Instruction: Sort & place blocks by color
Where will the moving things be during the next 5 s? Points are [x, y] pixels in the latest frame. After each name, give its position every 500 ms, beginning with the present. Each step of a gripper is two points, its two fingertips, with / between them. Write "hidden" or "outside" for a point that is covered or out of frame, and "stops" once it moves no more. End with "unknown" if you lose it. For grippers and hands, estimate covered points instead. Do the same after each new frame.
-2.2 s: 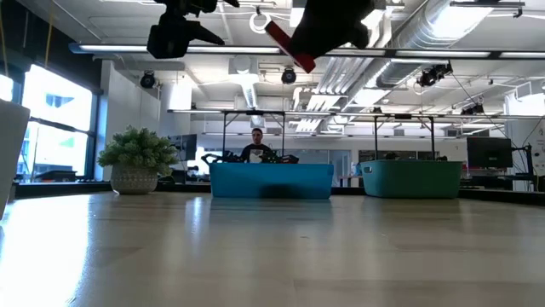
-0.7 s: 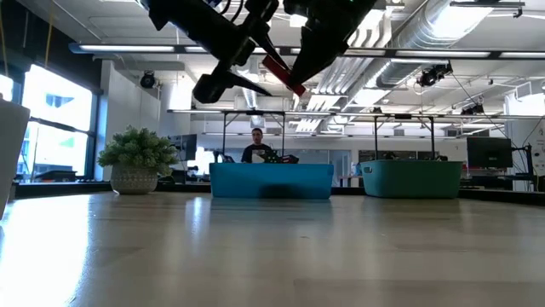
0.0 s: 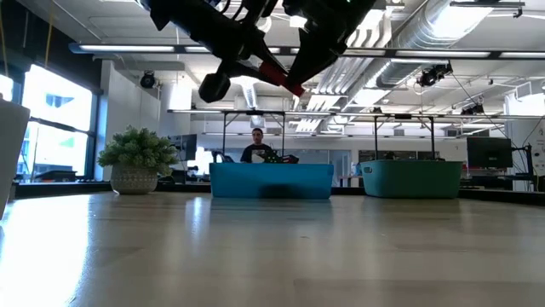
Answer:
red block: [282, 78] [280, 75] [176, 50] [72, 26] hidden hidden hidden hidden hidden hidden hidden
robot's left gripper: [281, 82]/[284, 78] [282, 79]/[284, 74] [216, 64]/[217, 60] [50, 23]/[44, 16] outside outside outside outside [112, 18]/outside [117, 64]/[98, 46] [132, 72]/[122, 59]
robot's right gripper: [287, 85]/[289, 87] [285, 79]/[290, 85] [280, 57]/[292, 72] [274, 55]/[290, 70] [274, 55]/[290, 70] [273, 55]/[290, 71] [274, 56]/[291, 71] [272, 51]/[288, 69] [271, 50]/[288, 69] [262, 28]/[275, 52] outside/[339, 5]

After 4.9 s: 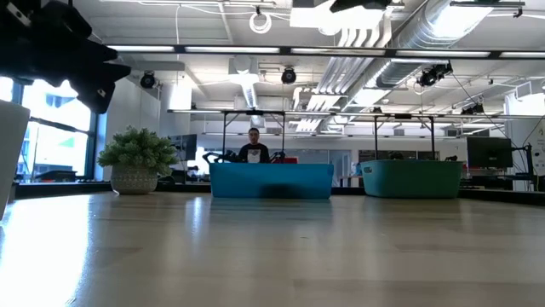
robot's right gripper: outside/[326, 16] [372, 15]/[376, 31] [399, 78]/[401, 93] [414, 97]/[414, 113] stops

